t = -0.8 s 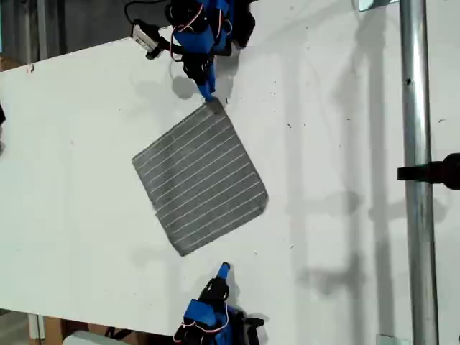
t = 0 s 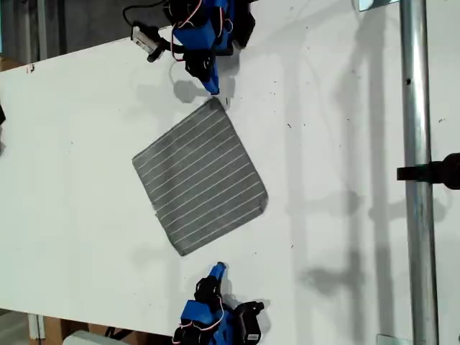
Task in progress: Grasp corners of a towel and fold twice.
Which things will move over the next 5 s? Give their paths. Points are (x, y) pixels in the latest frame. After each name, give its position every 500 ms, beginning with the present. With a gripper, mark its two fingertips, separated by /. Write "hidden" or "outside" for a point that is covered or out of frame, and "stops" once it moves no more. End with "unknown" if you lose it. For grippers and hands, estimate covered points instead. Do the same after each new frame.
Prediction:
gray striped towel: (201, 178) (201, 178) (201, 179) (201, 179) (201, 178) (201, 177) (201, 177) (202, 176) (205, 174) (209, 171) (201, 175)
robot's left gripper: (222, 264)/(222, 264) (222, 264)/(222, 264) (222, 264)/(222, 264) (222, 264)/(222, 264) (217, 263)/(217, 263) (224, 245)/(226, 243) (239, 211)/(252, 195) (249, 201)/(261, 186) (251, 200)/(253, 198) (244, 215)/(244, 215) (229, 224)/(229, 224)
robot's right gripper: (213, 93)/(213, 93) (212, 99)/(213, 83) (209, 101)/(210, 78) (214, 111)/(214, 106) (215, 111)/(215, 111) (215, 111)/(215, 111) (215, 111)/(215, 111) (215, 111)/(215, 111) (215, 111)/(215, 111) (222, 116)/(222, 116) (203, 124)/(203, 124)

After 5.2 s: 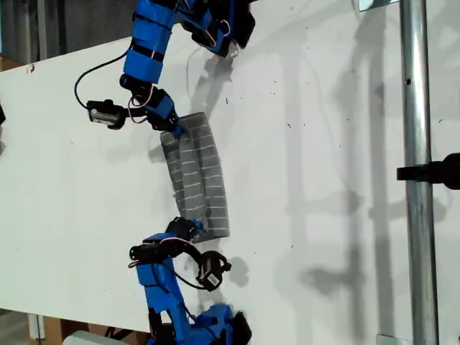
gray striped towel: (196, 178) (179, 188) (185, 184) (188, 177) (189, 178) (189, 176) (196, 156) (202, 137) (202, 149) (202, 157) (202, 157)
robot's left gripper: (198, 229)/(199, 229) (171, 243)/(172, 242) (197, 238)/(197, 237) (192, 251)/(196, 235) (192, 268)/(193, 258) (207, 271)/(206, 271) (207, 272)/(207, 272) (209, 272)/(209, 272) (210, 272)/(210, 272) (211, 271)/(211, 271) (221, 255)/(221, 255)
robot's right gripper: (178, 130)/(178, 130) (142, 150)/(142, 150) (171, 136)/(171, 136) (176, 117)/(173, 96) (155, 90)/(159, 65) (164, 122)/(164, 100) (173, 132)/(173, 130) (181, 101)/(181, 101) (180, 151)/(179, 147) (135, 129)/(138, 121) (186, 92)/(187, 91)

